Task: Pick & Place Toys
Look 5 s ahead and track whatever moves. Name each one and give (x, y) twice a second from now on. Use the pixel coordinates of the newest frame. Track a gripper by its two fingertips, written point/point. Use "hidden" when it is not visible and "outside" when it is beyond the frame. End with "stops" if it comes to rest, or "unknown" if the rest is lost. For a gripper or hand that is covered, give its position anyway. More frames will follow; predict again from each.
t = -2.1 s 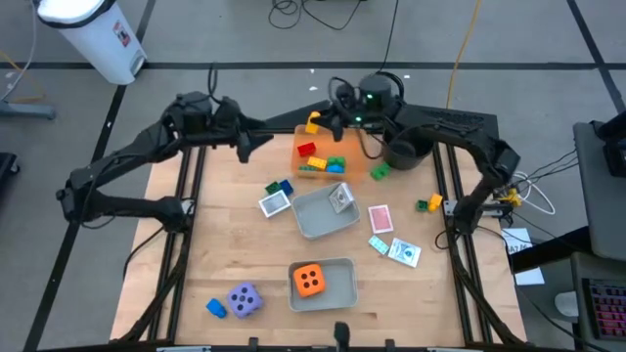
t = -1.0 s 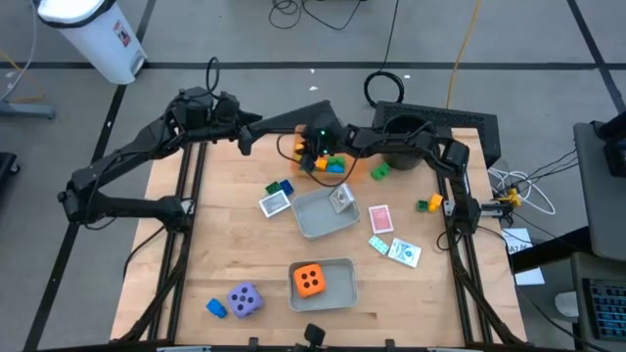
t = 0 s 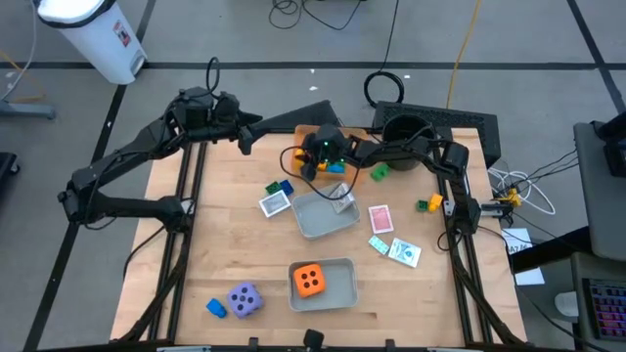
robot's left gripper: (263, 118)/(271, 128) (263, 118)/(271, 128) (263, 118)/(271, 128) (263, 118)/(271, 128) (261, 126)/(269, 135) (259, 164)/(265, 175) (253, 215)/(259, 225) (260, 249)/(268, 257) (271, 266)/(281, 273) (279, 267)/(287, 275) (280, 268)/(288, 275)
robot's right gripper: (295, 155)/(298, 150) (295, 156)/(297, 150) (295, 157)/(297, 150) (295, 157)/(298, 150) (291, 147)/(295, 140) (305, 140)/(308, 133) (318, 174)/(321, 166) (333, 213)/(335, 205) (382, 244)/(383, 239) (404, 257)/(407, 244) (402, 265)/(406, 246)

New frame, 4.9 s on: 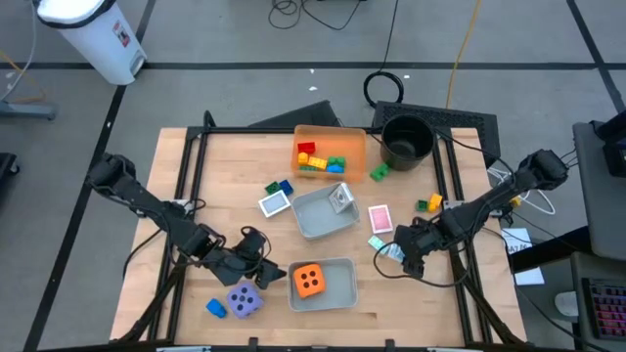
robot's right gripper: (402, 265)/(406, 247) (401, 255)/(406, 236) (398, 247)/(403, 230) (400, 249)/(403, 231) (406, 245)/(409, 226) (404, 250)/(405, 230) (403, 253)/(404, 233) stops

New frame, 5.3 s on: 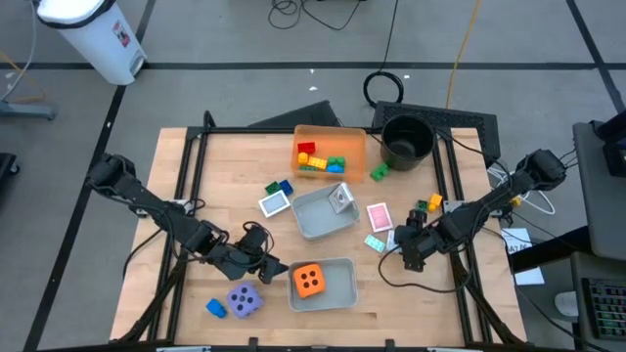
light blue card deck: (401, 242) (401, 242) (404, 239) hidden hidden (387, 233) (366, 229) (363, 233) (363, 234) (352, 231) (330, 211)
robot's left gripper: (281, 262)/(290, 269) (281, 262)/(290, 269) (281, 262)/(290, 269) (281, 262)/(290, 269) (286, 256)/(295, 263) (311, 231)/(316, 242) (336, 210)/(340, 223) (358, 223)/(360, 234) (357, 228)/(358, 232) (353, 227)/(353, 230) (320, 202)/(321, 205)
robot's right gripper: (400, 253)/(403, 233) (400, 253)/(403, 234) (403, 254)/(405, 231) (400, 245)/(404, 229) (404, 244)/(404, 239) (379, 241)/(379, 237) (362, 237)/(361, 234) (358, 239)/(357, 236) (358, 239)/(357, 236) (358, 232)/(354, 226) (355, 204)/(352, 194)

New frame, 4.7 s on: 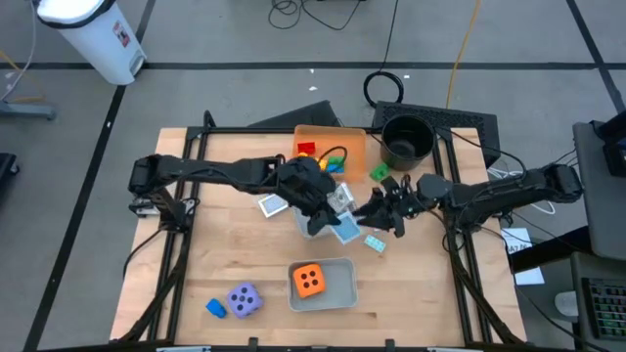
light blue card deck: (345, 228) (320, 199) (319, 197) (320, 201) (325, 201) (324, 202) (324, 202) (322, 203) (321, 203) (321, 207) (321, 217)
robot's left gripper: (340, 219)/(341, 222) (316, 193)/(317, 196) (316, 190)/(316, 193) (317, 195)/(318, 198) (322, 196)/(323, 199) (322, 195)/(323, 198) (321, 196)/(323, 200) (321, 194)/(324, 201) (321, 194)/(325, 201) (324, 171)/(327, 178) (319, 161)/(323, 168)
robot's right gripper: (357, 222)/(352, 215) (355, 194)/(352, 185) (354, 181)/(355, 174) stops

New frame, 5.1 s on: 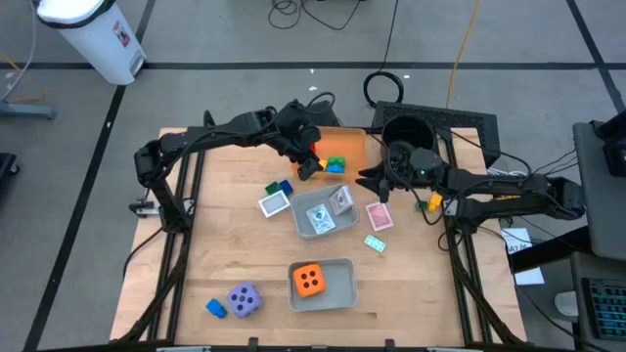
small green toy brick: (422, 205) (422, 205) hidden (422, 205) hidden hidden hidden hidden (391, 186) (369, 171) (360, 167)
robot's left gripper: (319, 161)/(323, 169) (320, 161)/(323, 169) (320, 161)/(323, 169) (322, 165)/(325, 173) (323, 166)/(326, 174) (323, 166)/(326, 174) (323, 166)/(326, 174) (323, 166)/(326, 174) (324, 165)/(327, 173) (341, 159)/(341, 170) (354, 155)/(354, 166)
robot's right gripper: (355, 179)/(358, 173) (388, 196)/(390, 186) (418, 206)/(422, 191) (426, 213)/(426, 194) (425, 212)/(426, 194) (427, 212)/(427, 194) (427, 209)/(427, 199) (426, 207)/(426, 199) (400, 190)/(403, 182) (360, 174)/(360, 170) (357, 168)/(354, 167)

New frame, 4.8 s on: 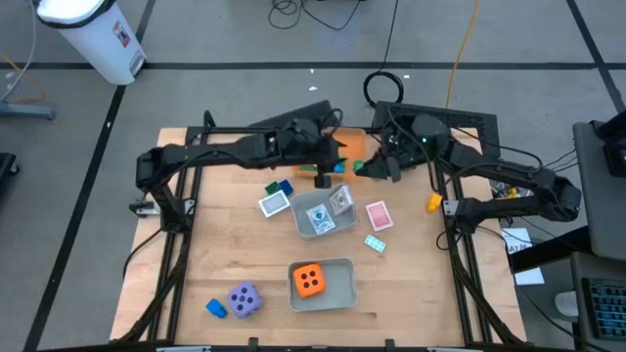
small green toy brick: (359, 167) (362, 166) (363, 165) (363, 163) (364, 164) (363, 168) (363, 168) (363, 168) (363, 166) (354, 154) (337, 143)
robot's left gripper: (347, 146)/(348, 158) (357, 158)/(357, 170) (362, 157)/(362, 176) (365, 157)/(364, 176) (366, 153)/(366, 172) (367, 155)/(366, 174) (367, 155)/(366, 174) (367, 160)/(366, 172) (368, 162)/(367, 174) (358, 148)/(359, 159) (336, 141)/(337, 150)
robot's right gripper: (356, 173)/(355, 171) (359, 167)/(357, 167) (360, 168)/(357, 167) (361, 165)/(357, 164) (362, 168)/(358, 167) (361, 173)/(357, 172) (361, 172)/(357, 172) (361, 172)/(357, 172) (361, 171)/(356, 171) (364, 155)/(357, 155) (366, 148)/(360, 145)

